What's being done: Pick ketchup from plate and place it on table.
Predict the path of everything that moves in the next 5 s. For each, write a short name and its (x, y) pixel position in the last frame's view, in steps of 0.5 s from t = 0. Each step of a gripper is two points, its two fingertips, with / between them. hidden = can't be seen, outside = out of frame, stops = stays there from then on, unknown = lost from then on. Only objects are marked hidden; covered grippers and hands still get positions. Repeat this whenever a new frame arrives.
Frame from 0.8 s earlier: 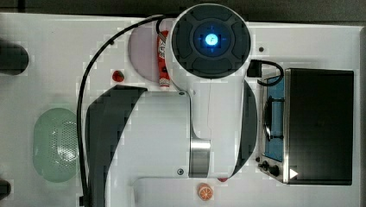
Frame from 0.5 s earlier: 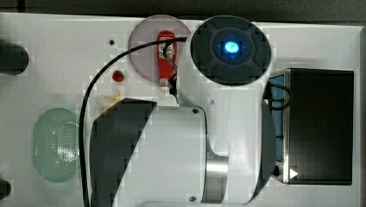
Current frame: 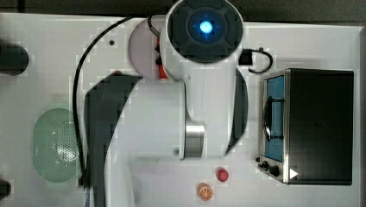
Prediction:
red ketchup bottle: (166, 59) (166, 59) (166, 59) (166, 59) (166, 59) hidden hidden (166, 57) hidden (190, 98) (187, 120)
gripper: (199, 87)/(171, 61) (194, 81)/(169, 65) (189, 72)/(163, 65) (182, 56)/(158, 52) (178, 57)/(155, 54) (175, 59)/(156, 57) (174, 57)/(158, 56) (178, 56)/(161, 54) (181, 40)/(160, 35) (204, 70)/(182, 63) (206, 117)/(188, 110)

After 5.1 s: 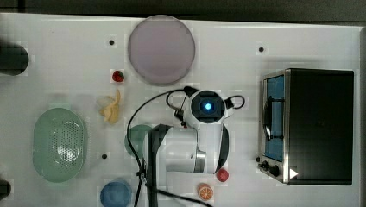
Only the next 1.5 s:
gripper: (203, 125)/(187, 119) (203, 134)/(180, 125) (208, 121)/(184, 111) (220, 110)/(191, 84)

